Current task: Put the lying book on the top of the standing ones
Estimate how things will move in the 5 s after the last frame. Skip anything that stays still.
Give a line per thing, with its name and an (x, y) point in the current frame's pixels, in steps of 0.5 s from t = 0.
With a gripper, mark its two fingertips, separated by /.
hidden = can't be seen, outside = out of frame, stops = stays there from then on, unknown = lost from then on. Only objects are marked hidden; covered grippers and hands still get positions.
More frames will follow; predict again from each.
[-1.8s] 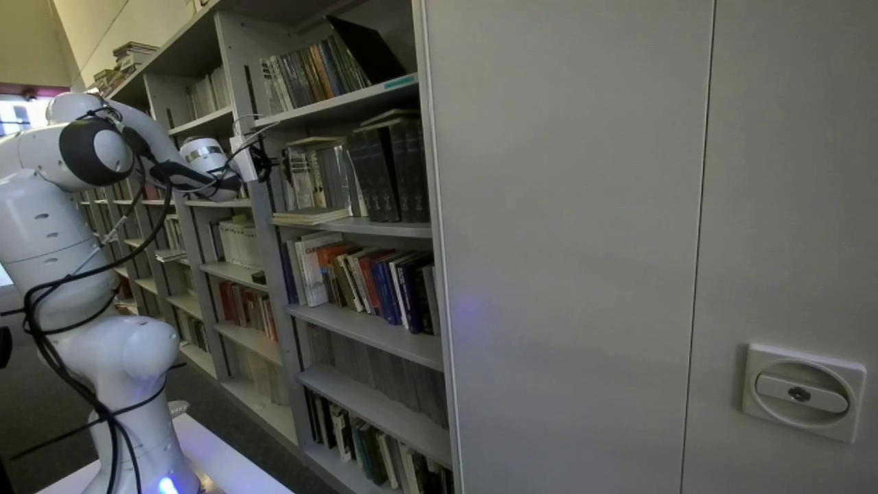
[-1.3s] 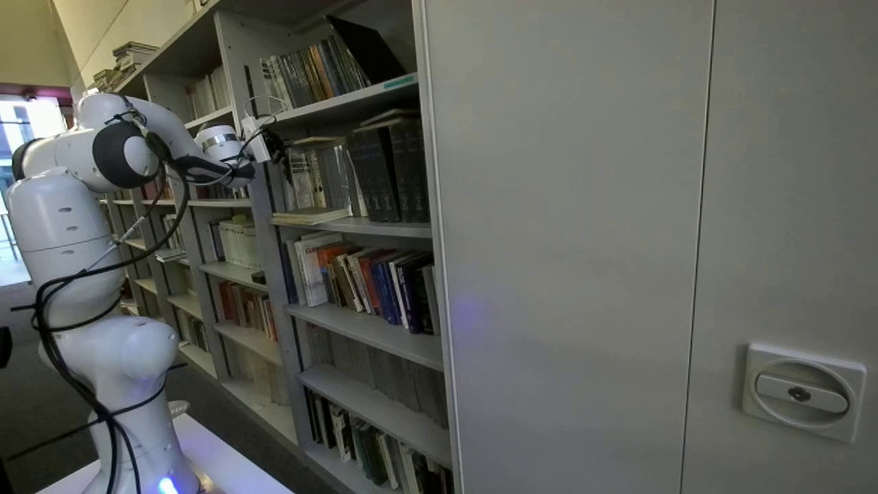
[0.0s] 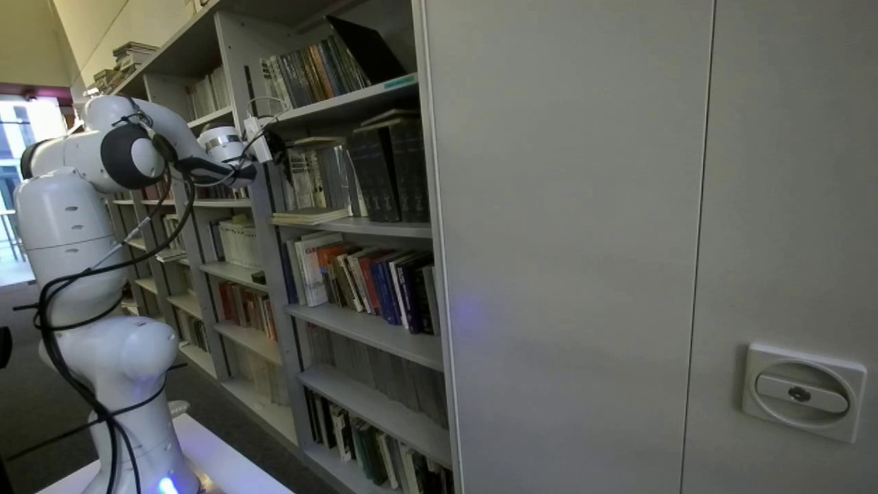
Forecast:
gripper: (293, 143)/(293, 143) (295, 145)/(295, 145) (300, 143)/(300, 143) (308, 141)/(308, 142) (315, 141)/(315, 142) (310, 142)/(310, 142) (298, 143)/(298, 143) (285, 145)/(285, 145) (276, 143)/(276, 143) (277, 144)/(277, 144) (287, 145)/(287, 145)

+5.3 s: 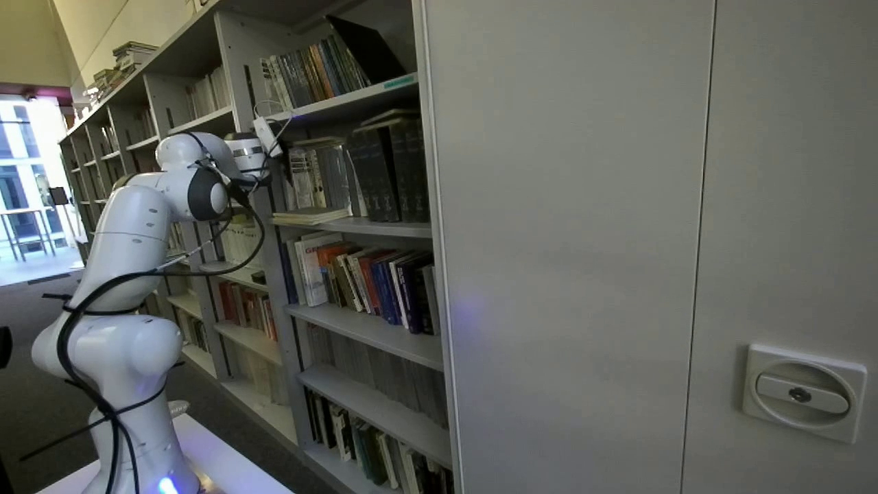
gripper: (292, 144)/(292, 144) (300, 144)/(300, 144) (311, 141)/(311, 142) (311, 141)/(311, 141) (307, 145)/(307, 145) (303, 142)/(303, 142) (305, 159)/(306, 159) (299, 193)/(299, 194) (266, 228)/(266, 228) (230, 240)/(230, 240) (226, 237)/(214, 242)

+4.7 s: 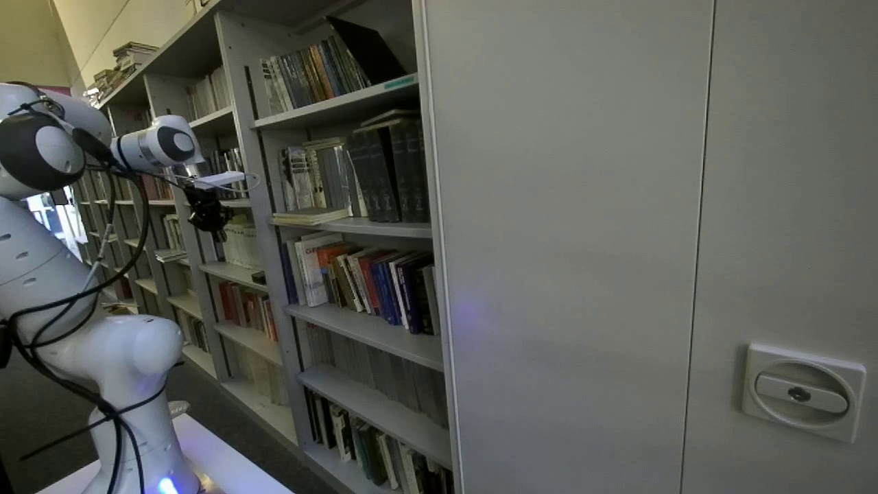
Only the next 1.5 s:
gripper: (226, 241)/(224, 241) (226, 235)/(211, 242) (226, 237)/(202, 247) (224, 240)/(199, 251)

